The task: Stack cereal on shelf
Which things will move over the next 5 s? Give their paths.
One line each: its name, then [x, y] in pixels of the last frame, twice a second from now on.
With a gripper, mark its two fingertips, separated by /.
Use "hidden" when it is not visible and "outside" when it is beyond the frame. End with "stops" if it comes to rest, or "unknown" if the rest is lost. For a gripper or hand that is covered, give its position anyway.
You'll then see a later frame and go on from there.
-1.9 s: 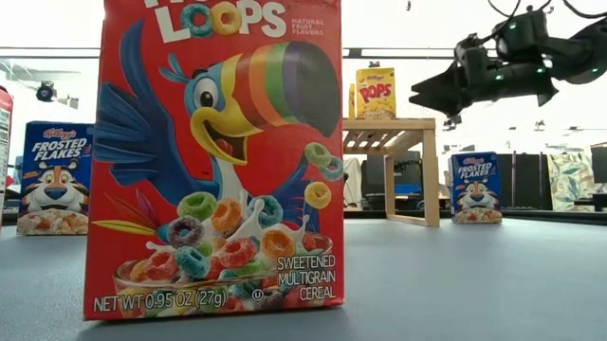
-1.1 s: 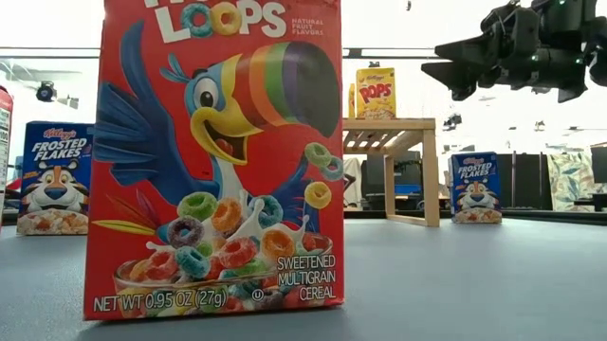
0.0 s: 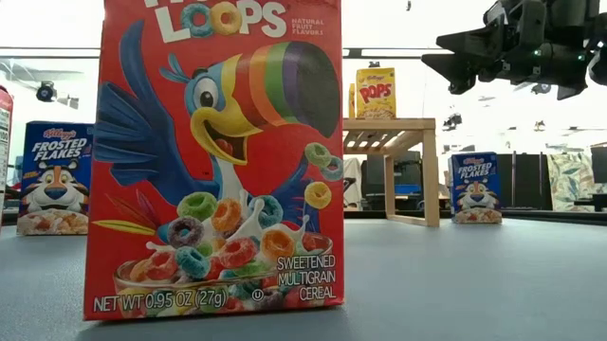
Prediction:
yellow Corn Pops cereal box: hidden hidden hidden hidden hidden hidden hidden hidden [23, 21] [77, 11] hidden
robot's right gripper: [434, 42]/[422, 57] [434, 43]/[422, 57] [433, 44]/[421, 59] [433, 45]/[421, 59] [432, 45]/[421, 59] [432, 45]/[421, 59] [431, 46]/[421, 60] [431, 46]/[421, 60] [430, 44]/[420, 59] [433, 22]/[419, 40] [409, 23]/[394, 42]

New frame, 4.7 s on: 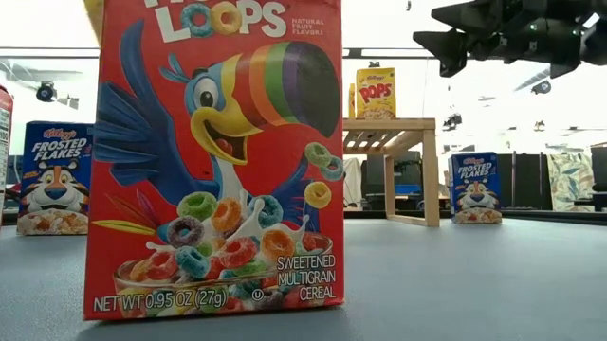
yellow Corn Pops cereal box: [114, 4] hidden hidden hidden hidden hidden hidden hidden [349, 9] [386, 31] [392, 59]
robot's right gripper: [428, 17]/[413, 36] [391, 28]/[376, 47] [347, 14]/[331, 38] [288, 14]/[281, 40] outside/[249, 27] outside/[242, 26] [247, 6]/[244, 23] [272, 4]/[267, 19] [368, 9]/[362, 21] [398, 41]/[395, 48] [407, 66]/[403, 73]

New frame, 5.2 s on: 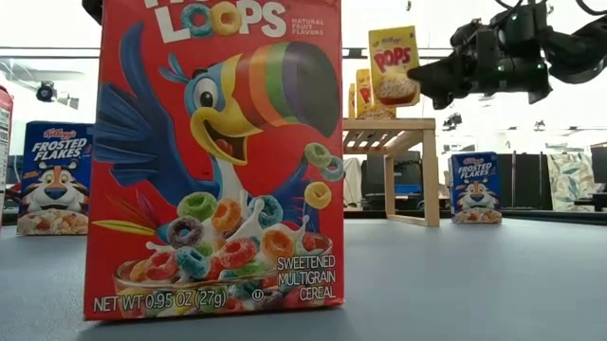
yellow Corn Pops cereal box: [395, 66] [392, 71] [386, 81] [385, 83] stops
robot's left gripper: outside outside outside outside outside outside outside outside [179, 26]/[176, 2] [147, 74]/[145, 61] [114, 112]/[107, 102]
robot's right gripper: [408, 74]/[403, 81] [404, 79]/[399, 86] [400, 88]/[396, 94] [398, 98]/[393, 105] [399, 98]/[394, 107] [400, 103]/[395, 112] [417, 98]/[412, 107] [441, 78]/[431, 90] [457, 46]/[443, 61] [457, 47]/[443, 62] [457, 53]/[444, 68]

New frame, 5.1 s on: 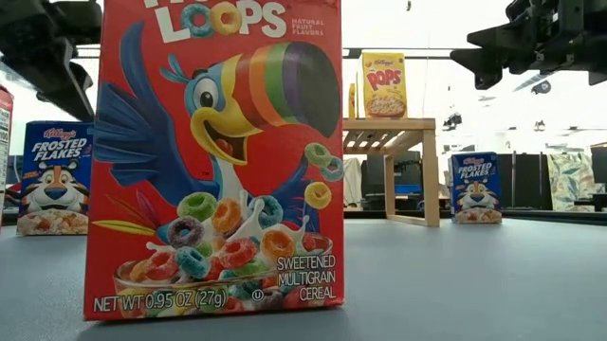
robot's left gripper: [105, 120]/[97, 109] [96, 122]/[86, 109] [82, 144]/[73, 136] [84, 145]/[76, 138] [102, 114]/[98, 106] [169, 35]/[167, 24] [235, 2]/outside [264, 45]/[265, 37] [293, 74]/[293, 66] [284, 35]/[283, 28] [235, 21]/[233, 13]
robot's right gripper: [457, 53]/[444, 68] [457, 56]/[444, 71] [457, 57]/[444, 71] [457, 57]/[444, 71] [457, 57]/[444, 72] [455, 58]/[443, 72] [455, 58]/[443, 73] [456, 68]/[445, 82] [455, 70]/[444, 84] [453, 82]/[444, 96] [452, 79]/[443, 93]

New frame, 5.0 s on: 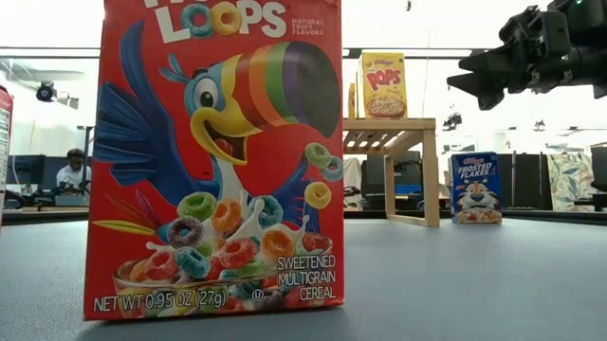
robot's left gripper: [235, 21]/[233, 13] [218, 62]/[216, 50] [233, 96]/[231, 84] [247, 101]/[244, 91] [259, 89]/[257, 82] [285, 95]/[284, 86] [300, 107]/[301, 99] [299, 115]/[301, 108] [296, 121]/[299, 111] [267, 105]/[269, 95] [225, 82]/[227, 71]
robot's right gripper: [452, 79]/[443, 93] [451, 74]/[442, 88] [451, 75]/[442, 89] [450, 76]/[442, 89] [450, 76]/[442, 89] [450, 76]/[442, 90] [450, 79]/[442, 92] [451, 80]/[442, 94] [451, 81]/[443, 94] [450, 81]/[442, 95] [444, 104]/[445, 114]

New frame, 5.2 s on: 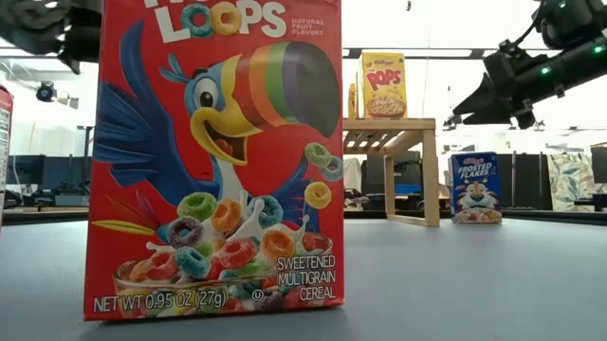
robot's right gripper: [452, 123]/[460, 130] [462, 115]/[475, 120] [455, 133]/[471, 133] [445, 135]/[457, 132] [463, 105]/[468, 108] [462, 136]/[465, 137] [466, 159]/[469, 158] [468, 150]/[471, 150] [468, 153]/[470, 152] [471, 169]/[473, 169] [470, 156]/[471, 156]

